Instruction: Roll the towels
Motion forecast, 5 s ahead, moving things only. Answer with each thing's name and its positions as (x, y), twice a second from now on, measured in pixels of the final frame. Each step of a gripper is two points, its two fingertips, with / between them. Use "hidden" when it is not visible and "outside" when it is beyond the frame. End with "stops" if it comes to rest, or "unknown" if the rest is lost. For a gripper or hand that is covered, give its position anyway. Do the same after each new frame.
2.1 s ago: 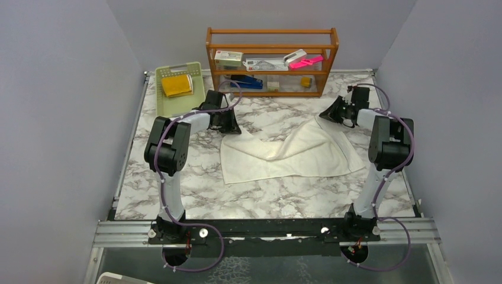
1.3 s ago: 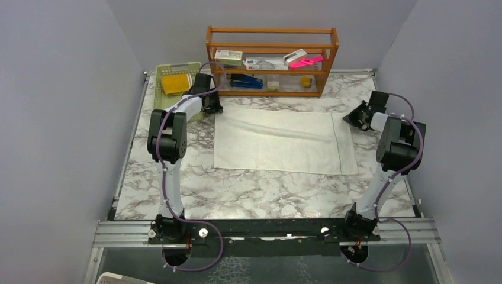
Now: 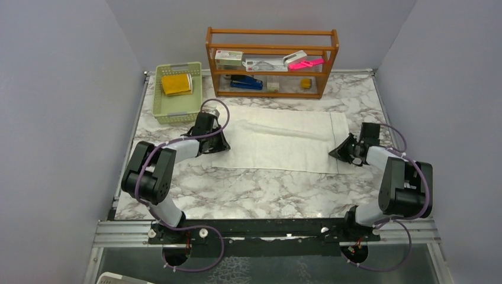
robot's left gripper: (228, 148)/(229, 148) (221, 153)/(223, 152) (217, 103)/(218, 103) (199, 112)/(205, 110) (203, 115)/(213, 114) (209, 115)/(220, 115) (214, 114)/(215, 114) (214, 114)/(214, 114) (214, 115)/(214, 115) (212, 114)/(212, 114) (212, 97)/(212, 97)
robot's right gripper: (330, 154)/(331, 155) (336, 160)/(338, 162) (338, 132)/(347, 141) (336, 113)/(347, 124) (342, 114)/(354, 121) (344, 114)/(356, 119) (344, 114)/(356, 120) (339, 116)/(351, 120) (340, 119)/(344, 119) (341, 119)/(342, 119) (346, 98)/(347, 98)

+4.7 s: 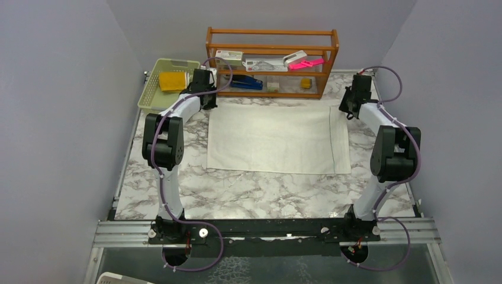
robot's left gripper: (212, 104)/(212, 104) (211, 96)/(211, 96) (213, 111)/(213, 111) (211, 123)/(211, 123) (213, 132)/(213, 132) (212, 142)/(217, 141) (209, 124)/(217, 123) (246, 127)/(251, 127) (250, 137)/(255, 137) (249, 144)/(253, 145) (242, 153)/(246, 154)
robot's right gripper: (343, 108)/(344, 108) (347, 104)/(348, 104) (353, 114)/(354, 114) (352, 132)/(353, 133) (354, 135)/(355, 135) (356, 138)/(370, 151) (347, 133)/(363, 146) (301, 128)/(319, 131) (302, 137)/(319, 137) (307, 146)/(325, 145) (306, 153)/(324, 153)

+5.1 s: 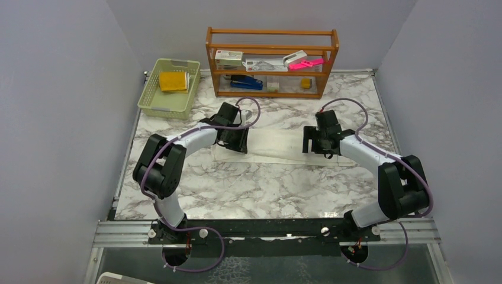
white towel: (282, 147) (282, 146) (282, 146) (281, 146) (281, 146) (279, 146) (278, 146) (278, 146) (276, 146) (258, 145) (238, 145)
robot's left gripper: (242, 151)/(247, 152) (229, 146)/(233, 146) (219, 144)/(223, 143) (222, 133)/(227, 133) (227, 154)/(231, 152) (210, 153)/(213, 151) (198, 139)/(214, 132) (207, 142)/(216, 138) (215, 147)/(219, 145) (201, 146)/(201, 146) (167, 142)/(168, 142)
robot's right gripper: (305, 149)/(323, 151) (317, 142)/(333, 150) (336, 136)/(347, 149) (329, 126)/(342, 136) (322, 145)/(336, 156) (338, 144)/(349, 158) (343, 138)/(354, 152) (343, 132)/(354, 145) (342, 129)/(352, 142) (334, 128)/(345, 140) (319, 126)/(332, 135)

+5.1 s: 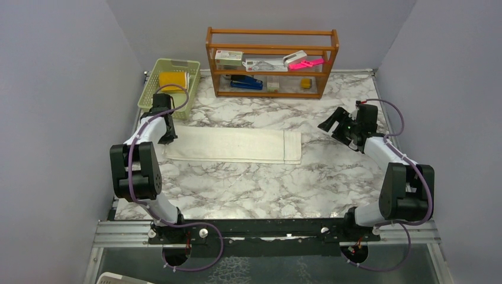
white towel: (233, 145) (243, 145) (255, 146) (260, 146) (264, 146) (267, 147) (269, 147) (273, 146) stops
robot's left gripper: (166, 143)/(166, 143) (192, 132)/(192, 132) (236, 132)/(236, 132) (263, 134)/(263, 134) (278, 141)/(279, 141) (286, 144)/(286, 144) (290, 146)/(291, 146) (294, 141)/(295, 141) (297, 138)/(297, 138) (298, 138)/(298, 138) (300, 137)/(301, 136)

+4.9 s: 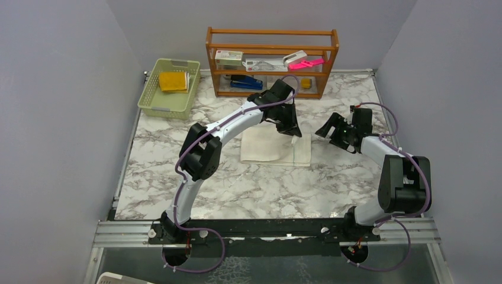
white towel: (276, 146) (277, 146) (278, 147) (274, 145) (270, 144) (269, 138) (268, 133) (262, 134) (259, 134) (257, 135) (255, 136)
robot's left gripper: (300, 136)/(301, 136) (295, 146)/(304, 144) (273, 137)/(281, 135) (253, 148)/(258, 147) (247, 145)/(252, 143) (243, 154)/(247, 152) (260, 152)/(265, 149) (243, 126)/(243, 126) (239, 138)/(239, 138) (236, 149)/(236, 149) (243, 160)/(243, 160)
robot's right gripper: (317, 133)/(330, 141) (317, 133)/(330, 141) (310, 132)/(324, 136) (301, 140)/(313, 142) (288, 143)/(299, 145) (279, 125)/(290, 127) (269, 110)/(278, 111) (255, 122)/(259, 121) (250, 150)/(251, 150) (258, 158)/(259, 157) (271, 148)/(272, 148)

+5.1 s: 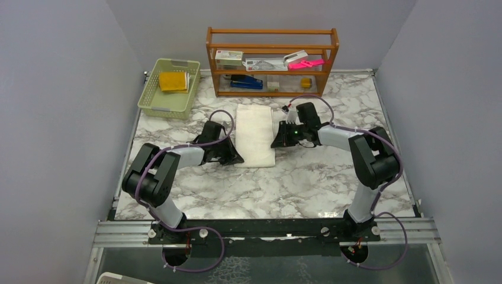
white towel: (255, 136) (255, 136) (255, 136) (254, 135) (254, 135) (254, 135) (253, 135) (251, 144) (249, 152) stops
robot's left gripper: (243, 160)/(243, 160) (241, 157)/(241, 157) (240, 160)/(240, 160) (237, 148)/(238, 147) (214, 133)/(220, 131) (215, 135)/(222, 133) (216, 137)/(223, 135) (216, 138)/(223, 136) (216, 139)/(223, 137) (221, 149)/(225, 147) (234, 170)/(235, 169)
robot's right gripper: (271, 146)/(272, 146) (269, 157)/(270, 157) (271, 164)/(271, 164) (274, 152)/(279, 150) (261, 172)/(264, 160) (258, 173)/(257, 164) (254, 167)/(253, 162) (253, 169)/(253, 168) (242, 177)/(242, 176) (245, 177)/(245, 176) (247, 175)/(247, 175)

